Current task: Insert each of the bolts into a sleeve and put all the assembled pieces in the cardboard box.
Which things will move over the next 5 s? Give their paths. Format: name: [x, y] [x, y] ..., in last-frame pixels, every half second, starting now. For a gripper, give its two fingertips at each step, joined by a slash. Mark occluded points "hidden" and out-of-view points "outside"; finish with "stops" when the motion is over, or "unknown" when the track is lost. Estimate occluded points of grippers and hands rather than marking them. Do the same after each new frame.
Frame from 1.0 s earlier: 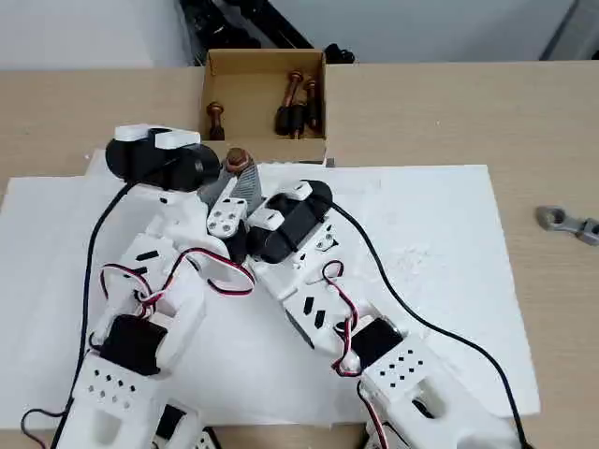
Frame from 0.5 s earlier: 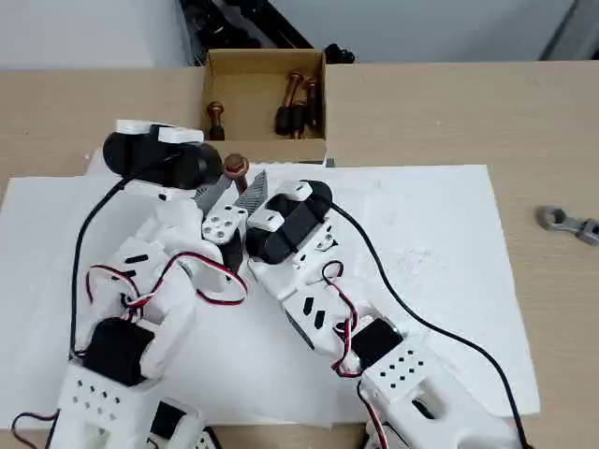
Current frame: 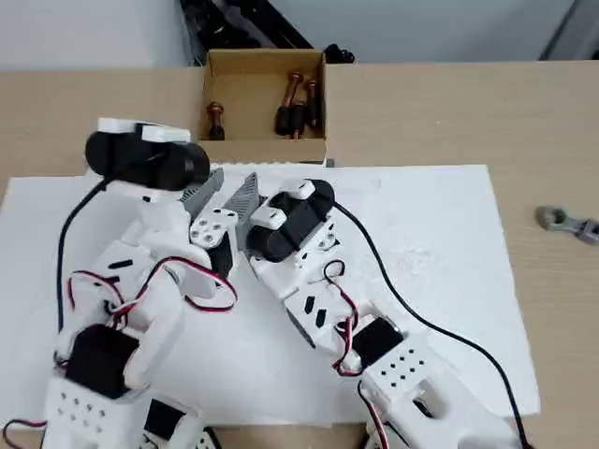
copper-colored bolt: hidden [266, 197] hidden hidden hidden hidden [233, 121] stops
left gripper: [221, 168]/[255, 173] [167, 166]/[182, 166] [115, 231]/[125, 230] [114, 269]/[124, 269] [116, 280]/[126, 280] [119, 284]/[128, 284] [122, 287]/[130, 287] [122, 285]/[131, 286] [122, 284]/[131, 284] [127, 278]/[136, 279] [138, 268]/[147, 269]
right gripper: [245, 209]/[262, 198] [255, 199]/[272, 190] [261, 165]/[277, 157] [261, 118]/[276, 111] [269, 104]/[287, 97] [279, 99]/[300, 91] [297, 106]/[320, 98] [348, 163]/[366, 159] [399, 220]/[412, 219] [423, 257]/[433, 257] [405, 262]/[415, 260]

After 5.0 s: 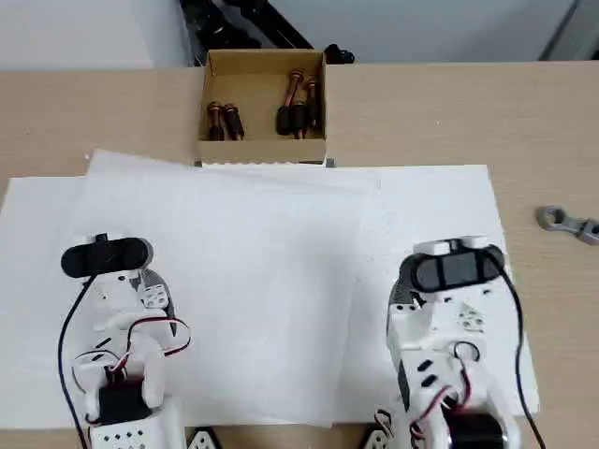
right gripper: [405, 262]/[415, 260] [398, 281]/[407, 280] [390, 301]/[399, 299] stops

